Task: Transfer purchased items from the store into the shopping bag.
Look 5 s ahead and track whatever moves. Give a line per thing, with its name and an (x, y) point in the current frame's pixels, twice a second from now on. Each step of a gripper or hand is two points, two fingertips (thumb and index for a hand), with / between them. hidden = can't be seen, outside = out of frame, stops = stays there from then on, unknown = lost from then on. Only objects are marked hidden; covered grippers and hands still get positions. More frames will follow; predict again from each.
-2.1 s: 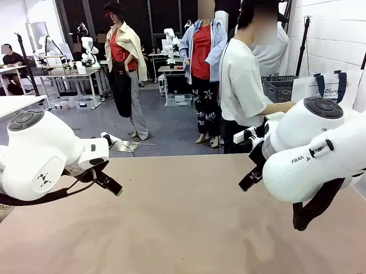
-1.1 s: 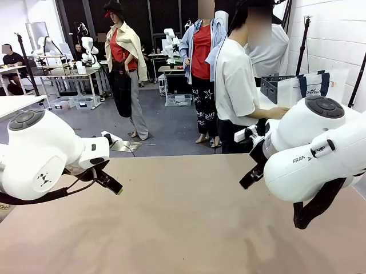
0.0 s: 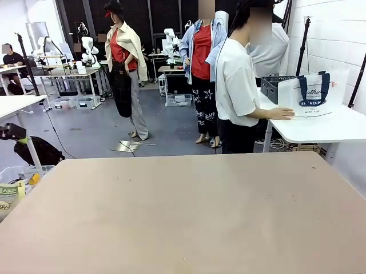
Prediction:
white shopping bag with navy handles: (311, 94) (310, 92) (308, 91) (290, 89) (267, 91) (237, 98) (205, 113) (188, 127) (183, 146) (184, 175) (184, 176)
hand on the left: (284, 108)/(293, 110) (283, 103)/(291, 105) (281, 99)/(289, 100) (262, 100)/(271, 101) (239, 103)/(247, 103) (208, 108)/(216, 110) (188, 118)/(194, 121) outside outside outside outside
hand on the right: outside outside outside outside (244, 134)/(245, 138) (235, 142)/(237, 145) (237, 150)/(240, 154) (238, 154)/(241, 159) (238, 155)/(241, 161) (236, 156)/(239, 162) (233, 156)/(236, 162)

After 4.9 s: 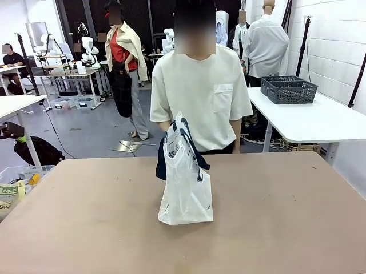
hand on the right: (233, 156)/(236, 162) (233, 156)/(236, 162) (234, 156)/(237, 161) (230, 155)/(233, 159) (229, 150)/(232, 154) (230, 144)/(231, 148) outside outside outside outside outside
robot's left gripper: (23, 139)/outside (52, 118)/(25, 117) (114, 85)/(92, 79) (136, 83)/(116, 80) (146, 81)/(125, 80) (175, 100)/(155, 99) (178, 110)/(159, 111) (179, 119)/(160, 119) (180, 127)/(160, 128) (179, 130)/(160, 131) (176, 133)/(165, 134)
robot's right gripper: outside outside (333, 83)/(305, 84) (294, 83)/(269, 87) (285, 92)/(261, 98) (225, 104)/(203, 110) (212, 122)/(190, 130) (204, 128)/(182, 134) (195, 129)/(173, 135) (194, 135)/(174, 140) (187, 139)/(178, 141)

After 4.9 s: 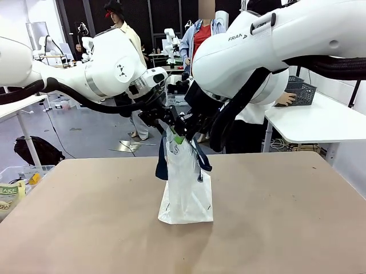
white shopping bag with navy handles: (184, 176) (184, 173) (184, 159) (178, 153) (176, 152) stops
dark gray plastic basket: (291, 94) (286, 97) (284, 98) (279, 99) (263, 104) (239, 112) (224, 121) (233, 134) (242, 149) (243, 159) (244, 166)
brown spiral notebook: hidden hidden hidden hidden hidden hidden (226, 126) (233, 134) (239, 145) (241, 158) (242, 165)
hand on the left: (288, 92)/(296, 95) (280, 98)/(288, 100) outside outside outside outside (198, 103)/(204, 113) (208, 114)/(210, 124) (216, 124)/(217, 135) outside (213, 156)/(210, 168)
robot's left gripper: (177, 133)/(164, 134) (172, 135)/(168, 135) (161, 127)/(160, 127) (134, 123)/(134, 123) (128, 129)/(128, 129) stops
robot's right gripper: (188, 139)/(177, 142) (185, 140)/(185, 140) (206, 135)/(206, 136) (220, 132)/(219, 133) (217, 132)/(217, 132) stops

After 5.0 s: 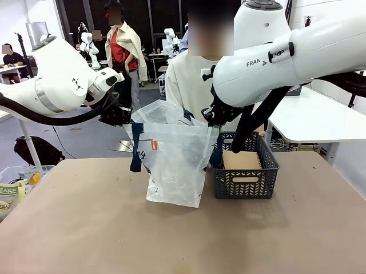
brown spiral notebook: (242, 165) (242, 165) (242, 165) (242, 165) (243, 163) (245, 156) (247, 148) (213, 102) (180, 87) (178, 112) (183, 144)
hand on the left: (213, 156)/(210, 168) (213, 156)/(210, 168) (213, 156)/(210, 168) (213, 156)/(210, 168) outside outside (232, 131)/(236, 137) (202, 87)/(206, 88) (172, 72)/(177, 74) (187, 92)/(188, 95) (213, 118)/(210, 122)

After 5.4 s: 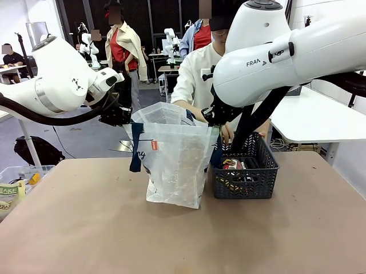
bundle of pens and markers: (248, 170) (248, 170) (249, 170) (250, 165) (250, 157) (250, 148) (214, 113) (179, 93) (172, 144) (171, 177) (172, 184)
hand on the left: (233, 139)/(226, 143) (254, 162)/(245, 171) (260, 168)/(252, 174) (258, 163)/(251, 171) (255, 152)/(250, 163) (253, 141)/(249, 155) (215, 107)/(212, 120) (180, 85)/(175, 98) (177, 111)/(169, 120) (199, 101)/(193, 110) (225, 135)/(220, 145)

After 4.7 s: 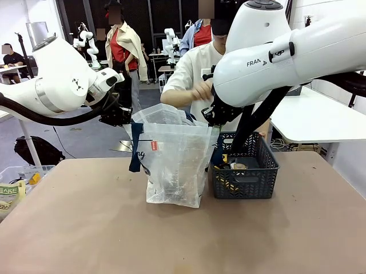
yellow utility knife: (225, 180) (225, 180) (229, 174) (229, 153) (208, 103) hidden hidden hidden hidden hidden hidden
yellow tape measure: (224, 159) hidden hidden (234, 158) (234, 158) (234, 158) (234, 158) (234, 158) (234, 158) (229, 158) hidden
hand on the left: (213, 88)/(209, 99) (233, 166)/(228, 176) (234, 168)/(229, 176) (233, 147)/(230, 156) (210, 97)/(207, 103) (196, 102)/(189, 109) (181, 106)/(170, 114) (233, 139)/(227, 143) (237, 157)/(229, 165) (233, 162)/(227, 166) (232, 163)/(226, 166)

